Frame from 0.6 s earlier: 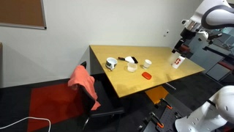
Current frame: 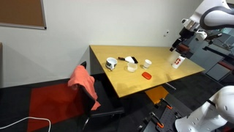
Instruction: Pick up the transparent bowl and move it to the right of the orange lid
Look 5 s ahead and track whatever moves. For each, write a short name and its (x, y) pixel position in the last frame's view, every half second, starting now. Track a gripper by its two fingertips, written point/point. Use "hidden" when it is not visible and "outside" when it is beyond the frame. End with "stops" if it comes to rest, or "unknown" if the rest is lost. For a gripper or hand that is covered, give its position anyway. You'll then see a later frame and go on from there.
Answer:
gripper: (174, 47)/(171, 50) (166, 47)/(160, 49) (162, 50)/(155, 52) (159, 53)/(153, 53) (149, 60)/(143, 58) (144, 63)/(139, 61) (142, 65)/(136, 63) (140, 66)/(134, 65) (137, 68)/(133, 67) (135, 68)/(134, 68) (137, 61)/(136, 61)

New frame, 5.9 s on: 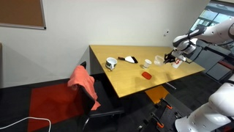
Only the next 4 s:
transparent plastic bowl: (159, 60) (165, 68) (165, 73) (165, 70) (165, 69) (161, 68) (158, 68) stops
gripper: (165, 63)/(164, 63) (172, 71)/(171, 71) (172, 75)/(171, 75) (171, 72)/(170, 72) (171, 72)/(170, 71) (166, 71)/(165, 70) (164, 71)/(163, 70) (167, 69)/(163, 66) (173, 66)/(168, 61)

